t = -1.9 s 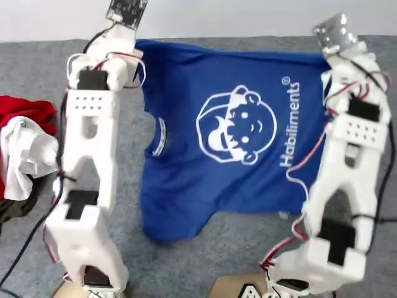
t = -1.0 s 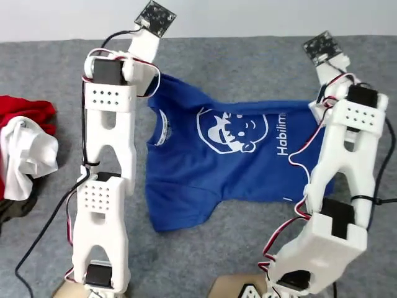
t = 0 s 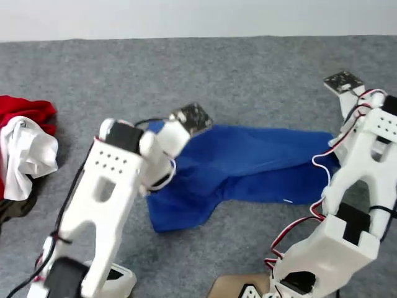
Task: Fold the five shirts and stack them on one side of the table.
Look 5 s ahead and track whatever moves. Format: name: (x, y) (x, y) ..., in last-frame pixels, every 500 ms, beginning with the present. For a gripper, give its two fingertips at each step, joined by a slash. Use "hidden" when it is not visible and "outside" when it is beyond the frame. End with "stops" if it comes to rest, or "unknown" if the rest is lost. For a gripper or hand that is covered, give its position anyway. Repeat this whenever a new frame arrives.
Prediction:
left gripper: (155, 184)/(158, 185) (153, 215)/(156, 216) (147, 214)/(152, 216) (142, 210)/(150, 214) (129, 196)/(145, 201) (124, 183)/(141, 187) (129, 167)/(147, 173) (140, 159)/(158, 165) (138, 160)/(156, 165) (143, 159)/(158, 164) (148, 156)/(153, 157)
right gripper: (339, 153)/(336, 151) (341, 155)/(339, 153) (339, 155)/(336, 153) (340, 157)/(335, 155) (359, 174)/(346, 168) (378, 194)/(364, 187) (359, 224)/(344, 217) (348, 234)/(334, 228) stops

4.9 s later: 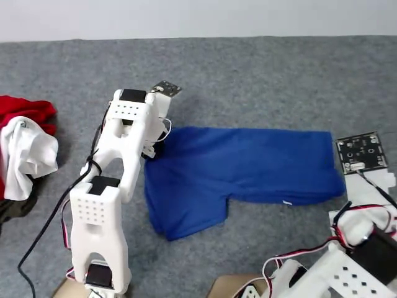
left gripper: (148, 156)/(153, 158) (147, 152)/(155, 155) (145, 148)/(158, 151) (141, 142)/(158, 146) (158, 188)/(171, 195) (149, 209)/(158, 214) (146, 193)/(158, 199) (143, 177)/(157, 183) (150, 157)/(165, 162) (149, 148)/(163, 152) (147, 142)/(160, 147)
right gripper: (347, 235)/(332, 228) (347, 235)/(332, 228) (347, 235)/(332, 228) (347, 235)/(332, 228) (344, 236)/(330, 230) (344, 236)/(330, 230) (331, 216)/(317, 212) (318, 196)/(303, 194) (300, 168)/(286, 167) (298, 158)/(284, 157) (309, 157)/(295, 155)

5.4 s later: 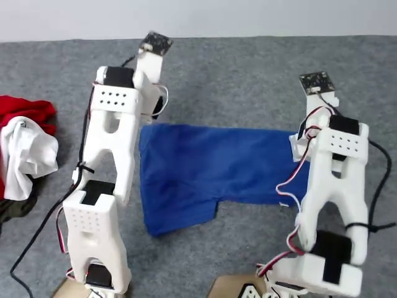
blue t-shirt: (228, 171) (228, 171) (228, 171) (228, 171) (229, 171) (229, 172) (232, 171) (238, 165) stops
left gripper: (141, 119)/(155, 122) (101, 124)/(115, 123) (67, 140)/(78, 137) (32, 156)/(40, 151) (19, 163)/(25, 156) (19, 163)/(25, 156) (19, 163)/(25, 156) (19, 163)/(25, 156) (19, 163)/(25, 156) (20, 162)/(26, 156) (22, 160)/(29, 154)
right gripper: (307, 153)/(293, 151) (267, 169)/(256, 173) (228, 195)/(217, 193) (188, 222)/(179, 214) (173, 228)/(166, 219) (173, 221)/(169, 216) (174, 207)/(172, 205) (177, 172)/(176, 169) (188, 164)/(186, 161) (191, 160)/(189, 158) (194, 161)/(192, 159)

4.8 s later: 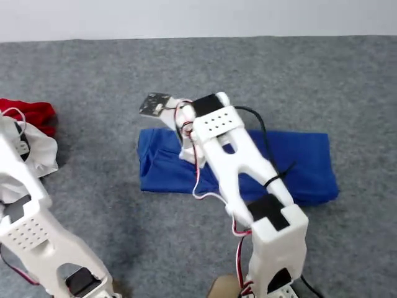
blue t-shirt: (238, 164) (238, 164) (238, 165) (238, 165) (238, 165) (238, 165) (238, 165) (238, 165) (238, 165) (245, 167) (257, 169)
left gripper: (22, 161)/(28, 155) (24, 160)/(30, 153) (28, 159)/(35, 153) (48, 155)/(57, 151) (59, 162)/(69, 158) (58, 168)/(69, 164) (59, 169)/(70, 165) (62, 173)/(73, 170) stops
right gripper: (190, 160)/(188, 157) (201, 163)/(198, 161) (208, 159)/(203, 162) (224, 149)/(216, 154) (272, 149)/(261, 150) (301, 157)/(290, 155) (310, 165)/(296, 161) (315, 169)/(298, 164) (309, 167)/(301, 165) (315, 166)/(312, 164) (331, 165)/(328, 163)

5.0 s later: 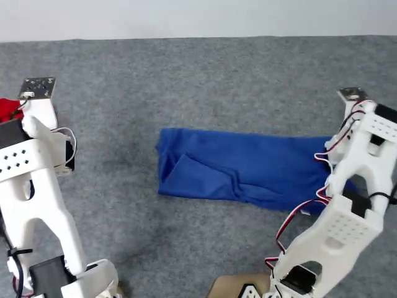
blue t-shirt: (257, 169) (239, 167) (221, 164) (208, 163) (205, 164) stops
right gripper: (331, 165)/(328, 163) (279, 158)/(276, 157) (227, 150)/(225, 151) (187, 146)/(184, 148) (169, 146)/(164, 150) (185, 139)/(177, 145) (219, 156)/(213, 159) (182, 173)/(178, 175) (192, 165)/(188, 167) (174, 167)/(171, 170) (168, 158)/(165, 161)

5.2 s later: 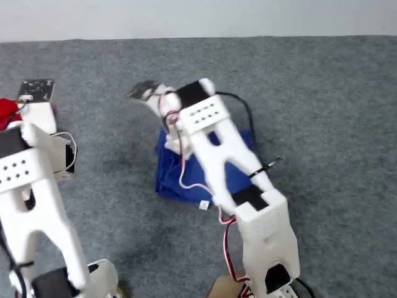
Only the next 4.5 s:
left gripper: (63, 179)/(74, 175) (45, 195)/(56, 189) (38, 201)/(48, 195) (38, 201)/(48, 195) (38, 201)/(48, 195) (38, 201)/(48, 195) (38, 201)/(48, 195) (38, 201)/(48, 195) (38, 206)/(48, 200) (45, 223)/(56, 216)
right gripper: (177, 148)/(174, 151) (163, 168)/(160, 170) (164, 159)/(161, 161) (167, 148)/(164, 150) (164, 148)/(161, 151) (161, 164)/(158, 166) (157, 174)/(154, 176) (157, 187)/(154, 190) (162, 180)/(159, 183) (200, 166)/(196, 168)

